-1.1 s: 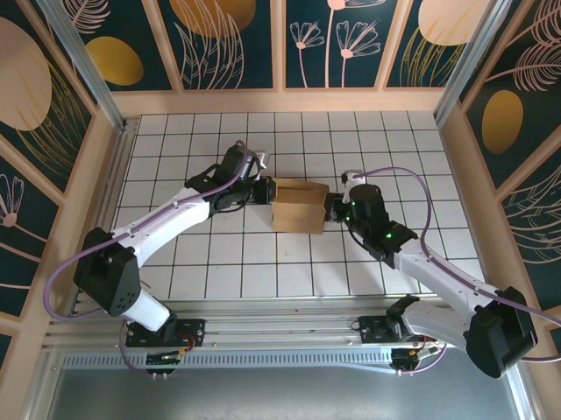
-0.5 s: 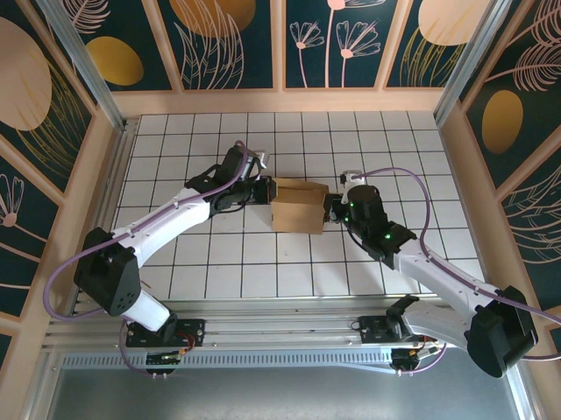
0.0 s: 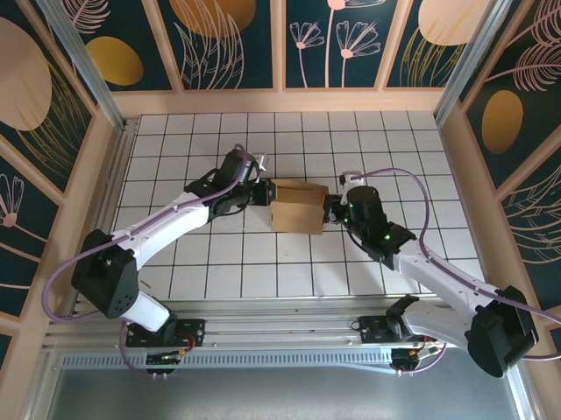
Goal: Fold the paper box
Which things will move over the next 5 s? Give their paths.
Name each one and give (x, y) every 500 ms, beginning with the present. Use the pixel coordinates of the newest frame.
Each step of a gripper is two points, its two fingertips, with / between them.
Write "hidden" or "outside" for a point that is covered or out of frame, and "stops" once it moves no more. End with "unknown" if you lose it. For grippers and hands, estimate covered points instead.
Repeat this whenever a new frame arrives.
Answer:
brown cardboard box: (300, 207) (299, 211) (297, 212) (297, 213) (297, 213) (298, 214) (298, 214) (298, 214) (298, 214) (299, 220) (300, 223)
robot's left gripper: (272, 192)/(274, 192) (271, 199)/(274, 200) (270, 200)/(279, 202) (261, 202)/(281, 205) (254, 188)/(273, 188) (259, 197)/(273, 192) (265, 200)/(274, 197) (268, 203)/(274, 201) (261, 208)/(271, 205) (256, 236)/(263, 234) (250, 242)/(263, 238)
robot's right gripper: (326, 197)/(327, 197) (325, 202)/(326, 202) (313, 202)/(333, 201) (324, 177)/(340, 185) (321, 181)/(337, 190) (320, 194)/(332, 202) (320, 198)/(329, 204) (322, 203)/(329, 206) (322, 205)/(328, 208) (318, 234)/(323, 235) (326, 238)/(339, 245)

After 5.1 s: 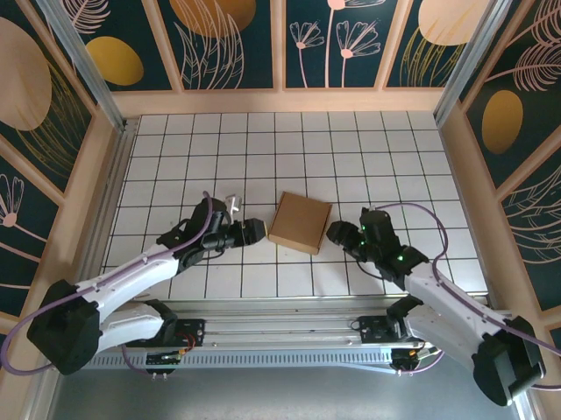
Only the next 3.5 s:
brown cardboard box: (301, 223) (295, 220) (289, 213) (283, 206) stops
robot's left gripper: (249, 232)/(265, 229) (267, 219)/(278, 217) (256, 211)/(266, 208) (224, 181)/(247, 176) (151, 208)/(185, 200) (144, 203)/(178, 195) (141, 199)/(172, 190) (145, 195)/(176, 188)
robot's right gripper: (329, 231)/(342, 240) (324, 220)/(330, 224) (308, 196)/(312, 199) (346, 152)/(363, 159) (398, 198)/(424, 210) (381, 192)/(410, 198) stops

